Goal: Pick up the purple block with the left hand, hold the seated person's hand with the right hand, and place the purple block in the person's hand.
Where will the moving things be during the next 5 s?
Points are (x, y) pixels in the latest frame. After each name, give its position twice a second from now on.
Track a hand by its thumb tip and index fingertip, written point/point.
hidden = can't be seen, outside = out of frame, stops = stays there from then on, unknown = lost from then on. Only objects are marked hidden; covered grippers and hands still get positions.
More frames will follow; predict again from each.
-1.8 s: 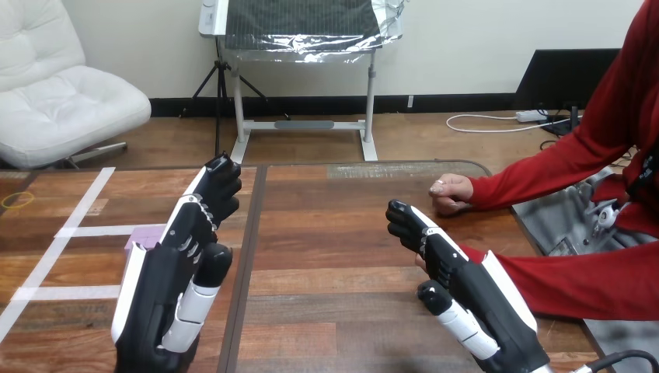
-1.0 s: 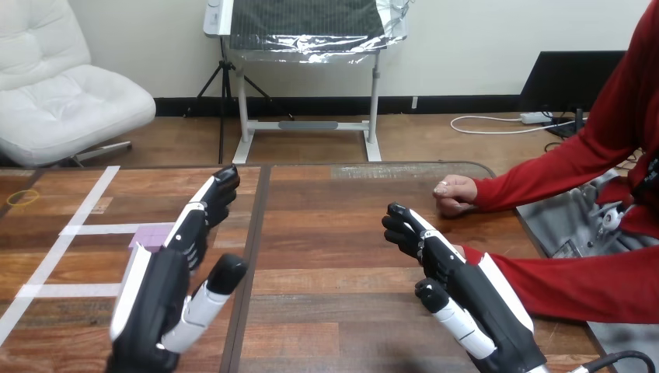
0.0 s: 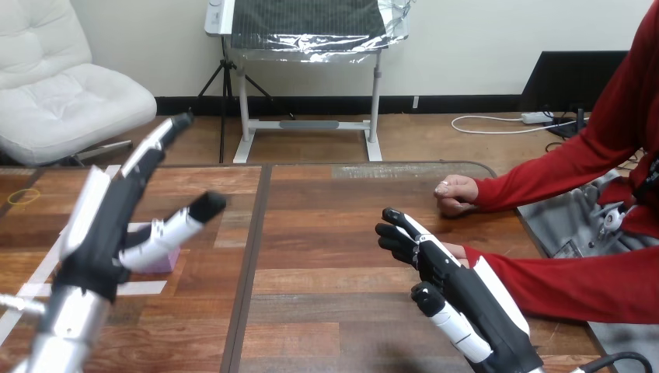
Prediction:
left robot hand: (220, 197)/(191, 115) (216, 156)/(172, 71) (218, 171)/(180, 93) (221, 186)/(187, 115) (203, 217)/(179, 145) (173, 260)/(161, 181) (146, 289)/(143, 205) (137, 293)/(139, 208) (137, 289)/(141, 206) (147, 283)/(149, 200) (157, 277)/(158, 195)
right robot hand: (416, 289)/(383, 212) (417, 287)/(384, 215) (435, 282)/(390, 211) (452, 276)/(397, 207) (469, 275)/(402, 203) (486, 276)/(407, 201) (497, 276)/(411, 198) (504, 274)/(416, 198) (501, 276)/(415, 200) (499, 277)/(412, 200) (495, 278)/(409, 202)

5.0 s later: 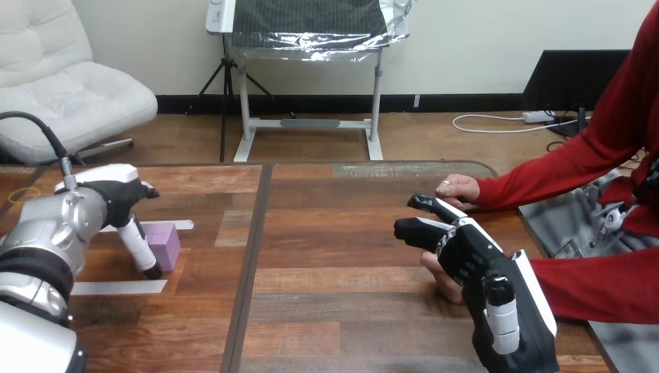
purple block: (155, 247) (155, 247) (155, 247) (155, 247) (155, 247) (153, 253) (151, 261) (148, 269) (144, 276) (140, 277) (138, 278)
left robot hand: (157, 277)/(158, 195) (163, 274)/(162, 195) (168, 272)/(167, 197) (174, 282)/(174, 214) (178, 296)/(183, 229) (178, 298)/(184, 238) (175, 296)/(183, 245) (173, 295)/(177, 250) (169, 295)/(171, 253) (161, 298)/(165, 254) (157, 300)/(161, 255)
right robot hand: (495, 278)/(409, 202) (491, 278)/(406, 202) (487, 278)/(404, 201) (489, 278)/(406, 197) (490, 274)/(408, 189) (496, 274)/(410, 185) (502, 276)/(412, 182) stops

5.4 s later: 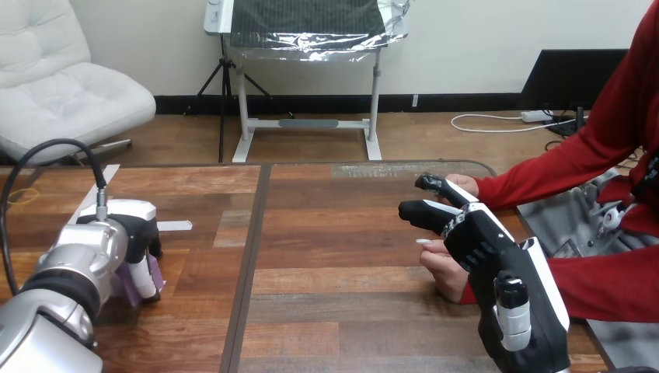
purple block: (137, 278) (136, 276) (134, 273) (133, 272) (134, 274) (136, 275) (142, 272) (163, 260) (180, 240) (189, 250) (199, 260)
left robot hand: (153, 301)/(158, 256) (148, 303)/(151, 253) (142, 303)/(139, 248) (138, 302)/(129, 246) (139, 305)/(126, 249) (141, 306)/(126, 250) (148, 302)/(132, 248) (170, 289)/(151, 236) (189, 269)/(168, 217) (200, 280)/(180, 226) (210, 291)/(192, 234)
right robot hand: (509, 276)/(416, 181) (508, 277)/(415, 183) (508, 277)/(415, 183) (508, 276)/(414, 183) (507, 274)/(413, 180) (503, 273)/(411, 178) (480, 279)/(403, 186) (417, 281)/(387, 208) (420, 274)/(420, 194) (436, 289)/(437, 206) (451, 304)/(454, 218)
human hand on the left: (416, 241)/(422, 258) (417, 242)/(422, 258) (417, 242)/(423, 258) (418, 242)/(423, 258) (418, 242)/(423, 258) (418, 242)/(423, 258) (419, 243)/(423, 258) (421, 245)/(424, 260) (417, 250)/(421, 264) (413, 257)/(418, 271) (409, 264)/(414, 278)

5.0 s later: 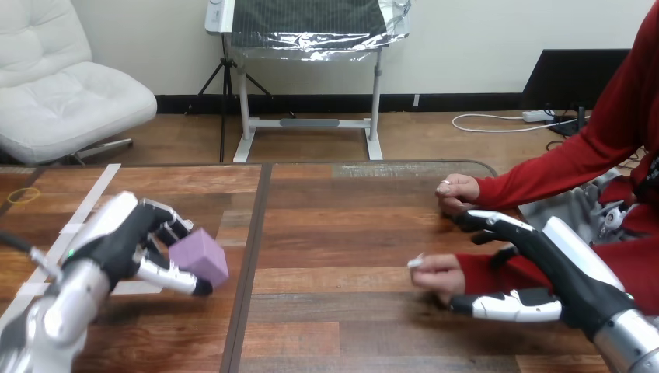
purple block: (199, 260) (202, 277) (206, 266) (209, 229) (212, 214) (212, 213) (212, 211) (209, 209) (202, 205) stops
left robot hand: (210, 291)/(192, 234) (214, 310)/(192, 253) (220, 300)/(196, 241) (224, 264)/(198, 203) (229, 250)/(203, 188) (229, 249)/(203, 186) (229, 247)/(204, 184) (227, 245)/(201, 181) (221, 241)/(193, 178) stops
right robot hand: (451, 304)/(454, 218) (458, 304)/(460, 222) (462, 301)/(460, 226) (464, 287)/(466, 207) (466, 262)/(474, 176) (472, 280)/(476, 198) (477, 298)/(478, 220) (482, 310)/(483, 236) (488, 312)/(491, 242) (493, 311)/(492, 242) (494, 307)/(493, 239)
human hand on the left: (409, 264)/(414, 278) (407, 258)/(412, 274) (409, 259)/(413, 276) (406, 260)/(412, 275) (402, 263)/(409, 277) (401, 262)/(408, 276) (400, 261)/(407, 276) (400, 260)/(407, 275) (402, 258)/(409, 273) (399, 258)/(407, 272) (396, 258)/(404, 273)

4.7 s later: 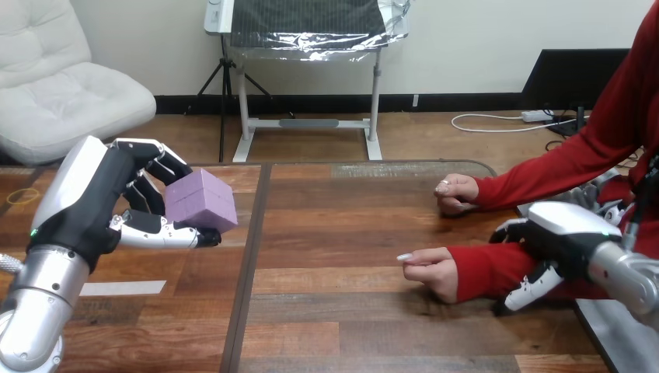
purple block: (201, 202) (199, 203) (197, 205) (196, 206) (197, 205) (204, 204) (220, 201) (243, 195) (267, 190) (291, 186) (315, 181)
left robot hand: (220, 238)/(193, 174) (218, 240)/(189, 175) (217, 242)/(187, 177) (217, 242)/(187, 178) (218, 241)/(188, 177) (225, 239)/(194, 176) (242, 234)/(208, 173) (265, 227)/(229, 169) (288, 221)/(251, 165) (311, 215)/(274, 162) (334, 208)/(298, 158)
right robot hand: (494, 310)/(491, 240) (493, 305)/(494, 239) (497, 298)/(502, 238) (497, 296)/(506, 239) (493, 293)/(506, 238) (486, 280)/(502, 228) (476, 264)/(497, 215) (465, 251)/(488, 202) (453, 241)/(477, 191) (442, 233)/(465, 183) (431, 225)/(453, 174)
human hand on the left: (397, 258)/(406, 272) (394, 259)/(404, 273) (394, 259)/(404, 273) (394, 259)/(404, 273) (393, 258)/(403, 272) (392, 241)/(401, 256) (388, 215)/(393, 232) (381, 189)/(378, 209) (372, 174)/(361, 204) (362, 165)/(343, 210) (352, 156)/(325, 217)

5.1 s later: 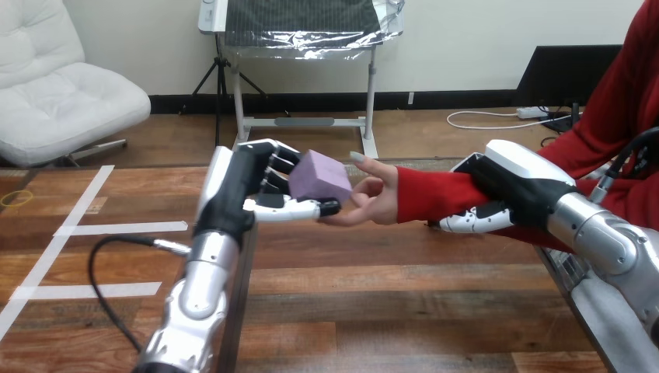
purple block: (320, 180) (332, 177) (343, 173) (348, 170) (353, 172) (358, 175) (353, 180) (354, 188) stops
left robot hand: (339, 207)/(303, 158) (351, 201)/(314, 156) (364, 196)/(325, 154) (370, 193)/(331, 149) (374, 196)/(336, 151) (377, 201)/(344, 154) (393, 215)/(345, 155) (391, 203)/(362, 156) (362, 185)/(347, 150) (328, 181)/(328, 163) (312, 190)/(310, 167)
right robot hand: (428, 224)/(451, 172) (427, 224)/(450, 173) (425, 225)/(449, 173) (427, 224)/(451, 172) (429, 227)/(455, 175) (433, 230)/(457, 178) (429, 232)/(453, 179) (430, 237)/(454, 182) (423, 236)/(454, 182) (414, 239)/(445, 189) (415, 230)/(441, 184)
human hand on the left: (350, 155)/(321, 218) (349, 154)/(332, 215) (347, 154)/(343, 211) (354, 152)/(348, 211) (358, 154)/(352, 212) (364, 159)/(356, 216) (356, 164)/(353, 221) (355, 172)/(352, 229) (358, 166)/(348, 221) (355, 175)/(348, 226) (355, 172)/(347, 222)

